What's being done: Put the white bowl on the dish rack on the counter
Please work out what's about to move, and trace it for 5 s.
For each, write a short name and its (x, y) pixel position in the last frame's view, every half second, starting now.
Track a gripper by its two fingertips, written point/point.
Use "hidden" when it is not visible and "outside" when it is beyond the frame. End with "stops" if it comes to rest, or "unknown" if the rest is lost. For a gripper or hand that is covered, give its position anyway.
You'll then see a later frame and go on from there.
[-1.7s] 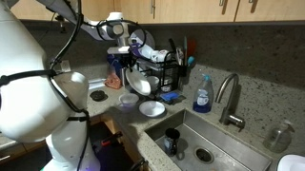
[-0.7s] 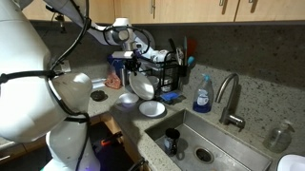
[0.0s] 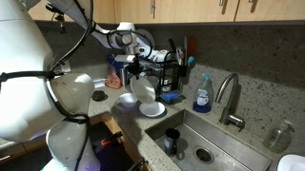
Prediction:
white shallow bowl: (142, 90) (144, 93) (146, 96) (148, 99) (150, 101) (152, 102) (151, 102) (145, 100) (142, 97) (140, 93) (136, 89)
gripper: (138, 79)/(137, 79) (140, 81)/(138, 81) (141, 84)/(140, 84) (143, 87)/(142, 87) (145, 90)/(144, 90) (146, 91)/(144, 91) (146, 90)/(144, 90) (140, 90)/(139, 90) (138, 86)/(136, 86) (134, 84)/(133, 84) (130, 81)/(129, 80)

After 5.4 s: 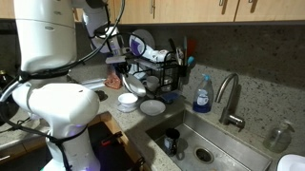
white shallow bowl: (134, 85) (128, 83) (124, 83) (123, 84) (123, 84) (124, 84) stops
gripper: (127, 77)/(126, 77) (120, 75)/(119, 76) (117, 76)/(115, 76) (116, 77)/(114, 77) (116, 79)/(115, 79) (117, 78)/(115, 78) (118, 78)/(117, 79) (119, 79)/(117, 79) (119, 79)/(118, 79) (119, 80)/(117, 80) (117, 81)/(115, 81)

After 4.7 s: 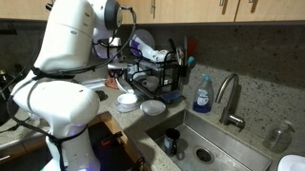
white shallow bowl: (125, 85) (123, 87) (122, 87) (122, 87) (122, 88) (120, 88) stops
gripper: (118, 81)/(116, 81) (116, 82)/(114, 82) (116, 82)/(114, 82) (115, 82)/(114, 82) (115, 83)/(113, 83) (112, 84)/(111, 84) (110, 85)/(108, 85) (110, 86)/(108, 86) (110, 86)/(108, 86) (111, 85)/(109, 86) (111, 88)/(108, 88)

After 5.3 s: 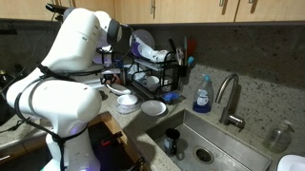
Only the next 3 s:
gripper: (111, 88)/(108, 88) (110, 94)/(105, 95) (108, 98)/(106, 98) (107, 97)/(106, 97) (108, 96)/(101, 97) (109, 93)/(98, 94) (108, 89)/(98, 90)

